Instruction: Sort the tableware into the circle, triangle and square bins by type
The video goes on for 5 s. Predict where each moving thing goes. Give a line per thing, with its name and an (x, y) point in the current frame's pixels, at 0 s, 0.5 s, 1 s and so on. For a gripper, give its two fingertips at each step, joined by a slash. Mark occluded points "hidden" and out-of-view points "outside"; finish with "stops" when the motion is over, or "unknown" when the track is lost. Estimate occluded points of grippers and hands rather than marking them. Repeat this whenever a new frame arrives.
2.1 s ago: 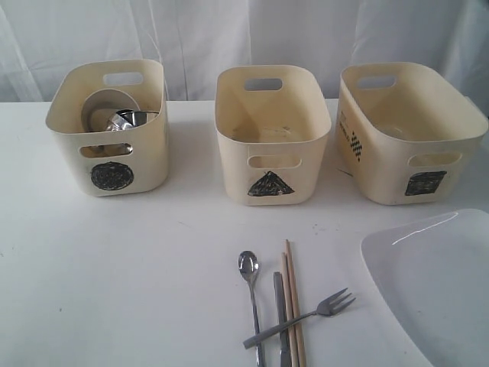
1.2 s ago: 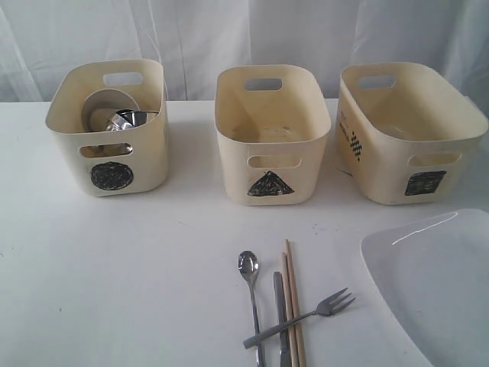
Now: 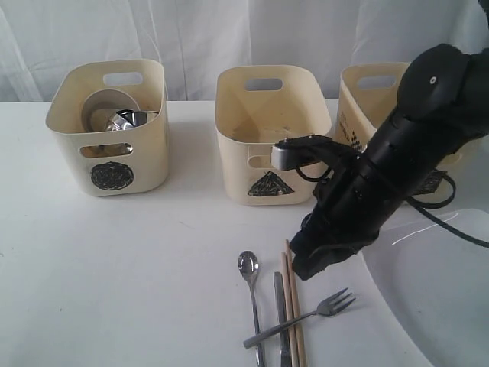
metal fork: (303, 317) (303, 317) (303, 317) (303, 317) (303, 317) (303, 317) (302, 319) hidden hidden hidden (244, 125)
robot's right gripper: (298, 274)/(308, 268) (215, 215)/(230, 196) (302, 320)/(298, 282) (298, 333)/(293, 295) (306, 339)/(296, 300) (304, 337)/(295, 298) (302, 327)/(301, 321) (284, 239)/(285, 234) (278, 49)/(282, 46) (250, 48)/(254, 47) (233, 81)/(256, 73)

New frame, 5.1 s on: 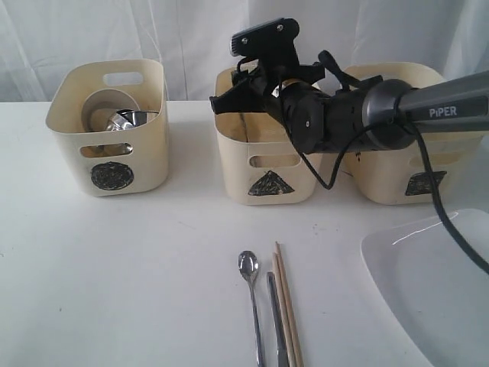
metal fork: (244, 125) (254, 144) (260, 155) (260, 155) hidden hidden (260, 155) stops
long metal spoon: (253, 304) (253, 304) (253, 304) (253, 304) (253, 304) (253, 304) (252, 306) (251, 309) (248, 295) (247, 211) (256, 55)
metal table knife: (279, 326) (279, 326) (279, 326) (279, 326) (279, 326) (279, 326) (283, 328) (296, 330) (308, 330) stops
wooden chopstick: (290, 306) (290, 306) (290, 306) (290, 306) (290, 306) (290, 306) (293, 306) (318, 297) (346, 284) stops
wooden chopstick: (284, 314) (284, 314) (284, 314) (284, 314) (284, 314) (284, 314) (289, 315) (318, 306) (350, 292) stops
robot's right gripper: (233, 79)/(259, 71) (230, 53)/(257, 46) (255, 249)/(281, 243) (226, 294)/(251, 284) (238, 315)/(260, 307) (228, 311)/(261, 298) (231, 318)/(261, 305) (244, 312)/(248, 310) (237, 293)/(241, 291) (211, 186)/(215, 185) (239, 15)/(243, 13)

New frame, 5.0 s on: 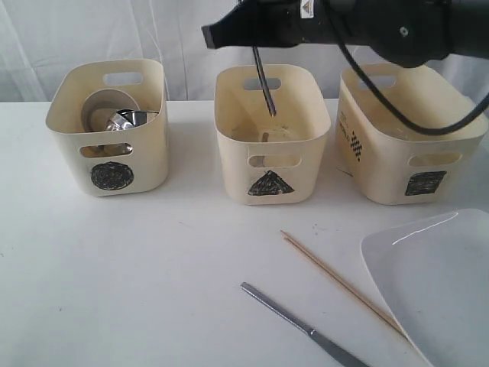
long metal spoon: (256, 55) (256, 89) (257, 122) (264, 143) hidden (264, 143) stops
wooden chopstick: (346, 284) (346, 284) (346, 284) (346, 284) (346, 284) (346, 284) (346, 284) (346, 284) (344, 286) (339, 296) (335, 292)
wooden chopstick: (350, 292) (350, 292) (350, 292) (350, 292) (350, 292) (350, 292) (350, 292) (350, 292) (347, 298) (341, 307) (341, 302)
robot's right gripper: (239, 15)/(243, 13) (248, 61)/(251, 59) (247, 76)/(270, 67) (328, 100)/(357, 89) (291, 236)/(313, 221) (279, 249)/(304, 220) (321, 273)/(345, 242) (314, 296)/(338, 266) (310, 301)/(330, 277) (310, 299)/(320, 286) (308, 290)/(317, 282)

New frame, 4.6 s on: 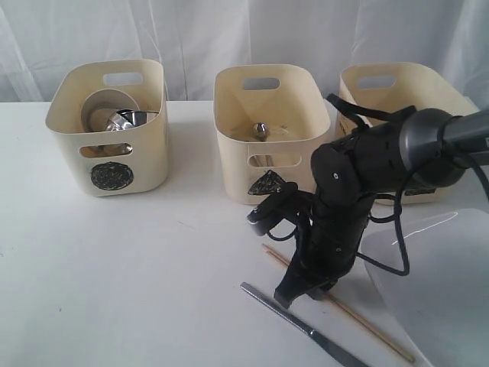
metal table knife: (308, 330) (308, 330) (308, 330) (310, 328) (318, 325) (321, 322) (320, 312) (319, 303) (306, 252) (282, 135) (277, 63)
wooden chopstick: (338, 301) (334, 290) (292, 286) (264, 282) (264, 278) (265, 274) (260, 262) (254, 249) (241, 195) (243, 89) (268, 40)
wooden chopstick: (341, 307) (342, 300) (318, 309) (305, 313) (311, 310) (313, 307) (311, 295) (309, 284) (297, 229) (276, 118) (277, 53)
robot's right gripper: (311, 297)/(319, 289) (305, 279)/(314, 271) (300, 233)/(300, 233) (284, 302)/(312, 271) (293, 337)/(309, 318) (302, 326)/(308, 320) (300, 312)/(306, 305) (290, 287)/(296, 280) (285, 247)/(292, 241) (259, 131)/(267, 125) (267, 31)/(275, 28)

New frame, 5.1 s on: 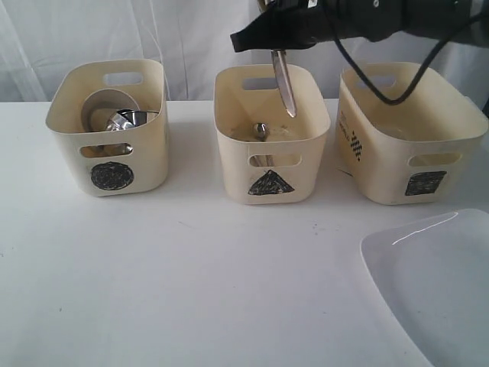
metal table knife: (278, 54) (276, 90) (272, 122) (262, 140) (256, 151) stops
wooden chopstick: (274, 34) (272, 74) (269, 110) (259, 134) (253, 148) stops
wooden chopstick: (278, 44) (277, 82) (274, 117) (265, 137) (259, 150) stops
white square plate: (457, 294) (457, 294) (457, 294) (457, 294) (457, 294) (457, 294) (457, 294) (457, 294) (457, 294) (432, 284) (417, 276)
robot's right gripper: (260, 30)/(268, 27) (246, 69)/(253, 67) (259, 99)/(275, 93) (273, 12)/(299, 2) outside (477, 218)/(479, 218) outside outside outside outside outside

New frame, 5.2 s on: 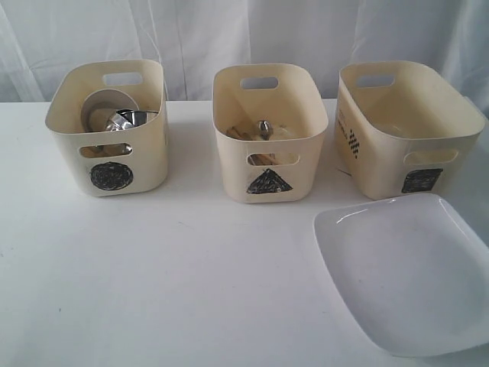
white square plate: (414, 273) (409, 264) (426, 262) (410, 210) (400, 194) (396, 131) (434, 101) (443, 70) (454, 40) (425, 55) (411, 67)
cream bin with square mark: (407, 131) (407, 130) (406, 130) (402, 125) (402, 125) hidden (402, 125) (402, 125) (402, 125) (402, 125) (394, 121)
robot's right gripper: outside outside outside outside outside outside outside outside outside outside (476, 31)/(478, 31)

